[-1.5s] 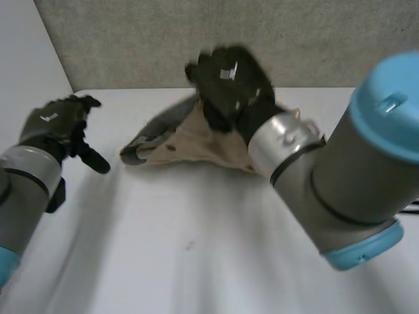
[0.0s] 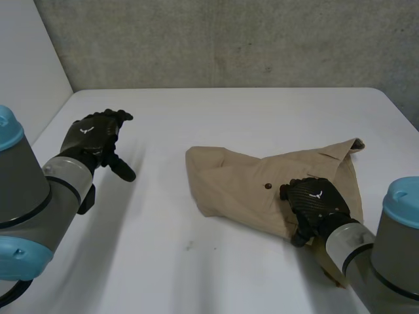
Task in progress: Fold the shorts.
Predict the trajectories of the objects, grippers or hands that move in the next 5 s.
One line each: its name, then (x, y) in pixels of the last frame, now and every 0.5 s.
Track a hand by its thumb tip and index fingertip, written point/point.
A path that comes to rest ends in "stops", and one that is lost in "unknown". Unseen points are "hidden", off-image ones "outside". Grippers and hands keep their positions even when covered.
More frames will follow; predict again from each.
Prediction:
khaki shorts: (282, 195) (284, 190) (286, 185) (221, 108) (196, 193) (203, 213) (209, 195) (212, 188) stops
left robot hand: (132, 177)/(131, 118) (154, 170)/(155, 125) (176, 163)/(180, 131) (133, 48)/(121, 23) (123, 79)/(122, 44) (162, 125)/(167, 107) (155, 111)/(160, 61) (149, 141)/(155, 81) (142, 199)/(152, 143) (136, 257)/(148, 205) (136, 224)/(143, 179)
right robot hand: (297, 242)/(283, 196) (305, 190)/(293, 155) (314, 138)/(303, 114) (364, 33)/(369, 3) (322, 103)/(312, 75) (279, 133)/(268, 111) (298, 114)/(287, 62) (306, 132)/(295, 78) (307, 175)/(297, 136) (308, 218)/(298, 194) (306, 222)/(297, 205)

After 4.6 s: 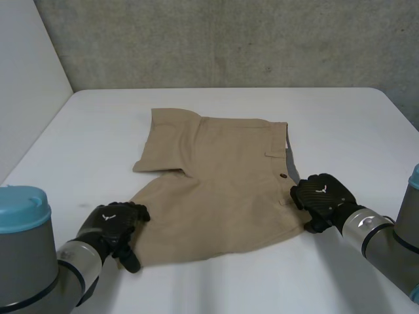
khaki shorts: (212, 188) (212, 186) (213, 186) (213, 186) (213, 188) (214, 196) (215, 204) (219, 197) (223, 187) (228, 177) (228, 177)
left robot hand: (135, 269)/(147, 218) (133, 224)/(141, 178) (125, 235)/(138, 186) (135, 275)/(151, 235) (137, 261)/(148, 231) (126, 240)/(134, 218) (116, 219)/(121, 204) (128, 192)/(135, 167) (145, 163)/(157, 124) (163, 135)/(179, 81) (149, 187)/(160, 136)
right robot hand: (308, 227)/(299, 206) (306, 220)/(299, 205) (309, 215)/(304, 201) (308, 217)/(304, 202) (311, 216)/(307, 202) (329, 209)/(324, 194) (347, 201)/(342, 186) (339, 181)/(332, 154) (323, 157)/(317, 117) (308, 134)/(301, 79) (299, 199)/(286, 150)

